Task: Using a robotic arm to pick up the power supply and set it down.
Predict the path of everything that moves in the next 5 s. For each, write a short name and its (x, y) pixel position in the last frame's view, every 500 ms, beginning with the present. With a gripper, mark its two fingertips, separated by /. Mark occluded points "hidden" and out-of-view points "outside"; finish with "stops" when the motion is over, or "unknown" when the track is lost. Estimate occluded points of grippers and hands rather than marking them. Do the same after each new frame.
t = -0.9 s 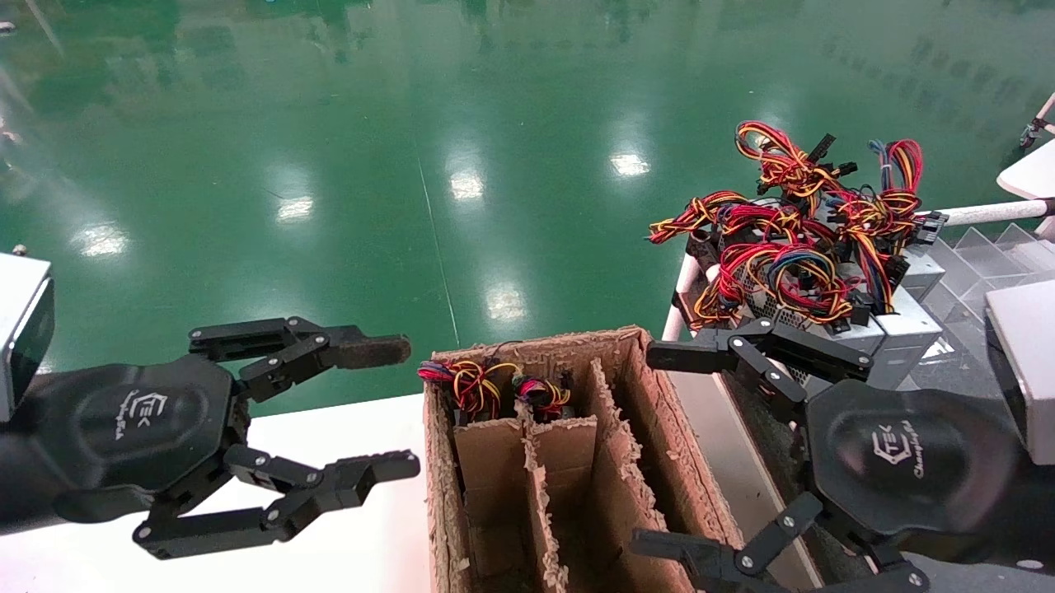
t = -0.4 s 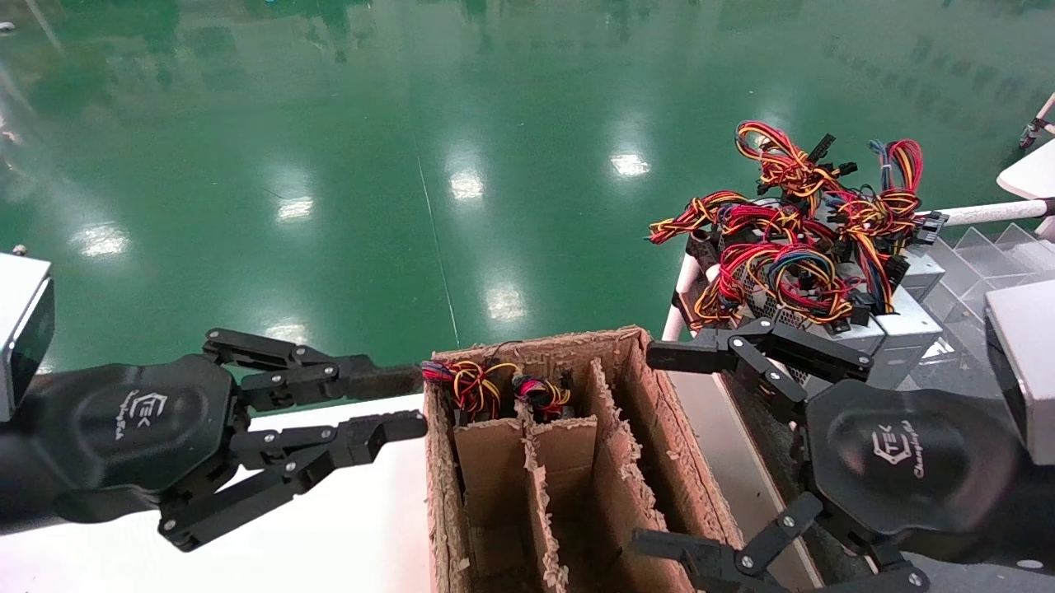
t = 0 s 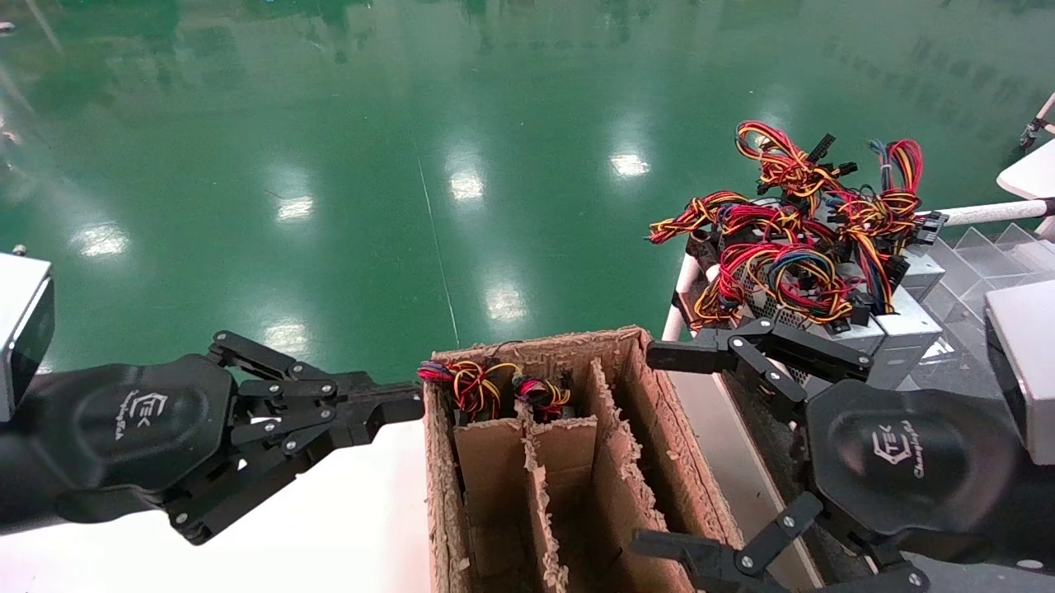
grey power supply with bundled cables: (554, 445) (554, 445) (554, 445) (554, 445) (554, 445) (554, 445) (553, 445) (552, 442) (559, 408) (621, 317) (718, 192)
robot's left gripper: (406, 351)/(405, 331) (406, 345)/(406, 336) (405, 360)/(403, 323) (394, 395)/(391, 295) (377, 423)/(376, 277) stops
robot's right gripper: (641, 544)/(646, 400) (641, 542)/(647, 399) (622, 492)/(638, 378) (558, 446)/(588, 380) (530, 432)/(560, 380) (528, 425)/(550, 386) (525, 417)/(534, 402) (525, 405)/(528, 398) (541, 351)/(545, 345) (601, 217)/(605, 212) outside

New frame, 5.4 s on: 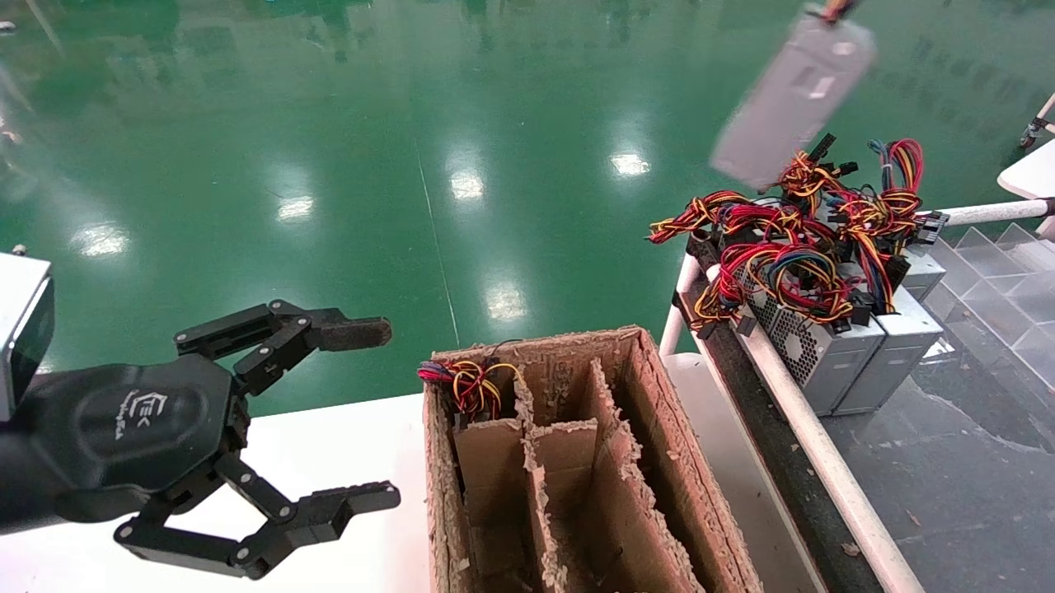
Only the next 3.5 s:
grey power supply with bundled cables: (796, 92) (972, 151) (1024, 256) (1000, 321) (946, 314) (929, 321) (927, 330) (928, 333)
robot's right gripper: outside outside outside outside (998, 200)/(1004, 197) (948, 211)/(955, 207) (948, 200)/(968, 191) (942, 172)/(985, 150)

